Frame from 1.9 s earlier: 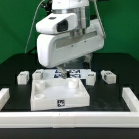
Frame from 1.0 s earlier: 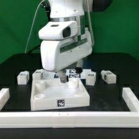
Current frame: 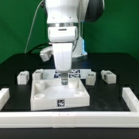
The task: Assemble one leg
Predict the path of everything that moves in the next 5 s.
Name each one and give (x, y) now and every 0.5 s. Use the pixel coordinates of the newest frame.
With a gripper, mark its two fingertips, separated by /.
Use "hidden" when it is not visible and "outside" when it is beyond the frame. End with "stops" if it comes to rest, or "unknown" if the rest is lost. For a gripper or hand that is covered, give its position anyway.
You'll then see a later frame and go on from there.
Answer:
white square tabletop: (60, 94) (60, 94) (60, 94) (60, 94) (60, 94) (57, 95) (55, 95) (54, 95) (70, 97) (89, 100) (95, 102)
gripper: (65, 83)/(66, 78) (62, 84)/(60, 78) (63, 84)/(61, 79) (59, 84)/(59, 77) (58, 89)/(58, 81) (58, 88)/(58, 82) (57, 85)/(57, 84) (57, 85)/(57, 84) (67, 86)/(67, 85) (86, 89)/(86, 89) (98, 90)/(98, 90)

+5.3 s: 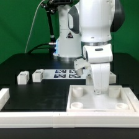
gripper: (98, 91)/(97, 91) (97, 93)/(97, 92) (98, 96)/(96, 89) (98, 97)/(95, 89) (95, 81)/(95, 74) (95, 76)/(97, 70) (93, 75)/(105, 70) (100, 73)/(117, 70) (101, 73)/(119, 70) (102, 70)/(119, 68) (103, 74)/(120, 72)

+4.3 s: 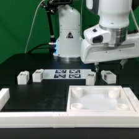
white table leg with tags: (109, 77) (109, 77) (109, 77) (109, 76) (110, 75) (110, 74) (110, 69) (110, 65) (110, 61) (110, 63) (113, 68)
gripper: (100, 71)/(118, 69) (104, 71)/(121, 69) (102, 75)/(118, 74) (103, 77)/(118, 75) (107, 77)/(114, 76) (106, 74)/(114, 73) (106, 64)/(113, 63) (107, 68)/(115, 67) (104, 62)/(113, 61) (106, 61)/(115, 60) (107, 66)/(116, 65)

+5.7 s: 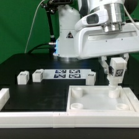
white table leg with tags: (117, 73) (119, 75) (123, 78) (124, 85) (124, 91) (125, 93) stops
gripper: (111, 73)/(120, 71) (109, 75)/(119, 73) (116, 77)/(126, 76) (118, 85)/(128, 83) (118, 90)/(128, 88) (117, 93)/(128, 92) (112, 94)/(133, 91) (111, 95)/(134, 91) (114, 84)/(138, 81) (115, 85)/(138, 81) (111, 81)/(135, 76)

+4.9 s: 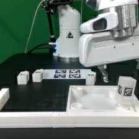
gripper: (111, 81)/(135, 77) (114, 80)/(138, 76) (113, 82)/(138, 79) (118, 83)/(133, 81) (120, 82)/(131, 81) (120, 82)/(132, 82) (123, 81)/(132, 83) (120, 80)/outside (120, 81)/outside (120, 83)/outside (108, 87)/(132, 82)

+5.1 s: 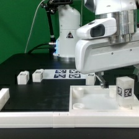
gripper: (108, 87)/(132, 82) (115, 86)/(125, 84) (116, 86)/(128, 85) (117, 85)/(128, 86) (121, 84)/(129, 87) (119, 83)/(133, 88) (114, 85)/outside (115, 88)/outside (121, 88)/(136, 86) (121, 88)/(133, 87) (120, 88)/(132, 89)

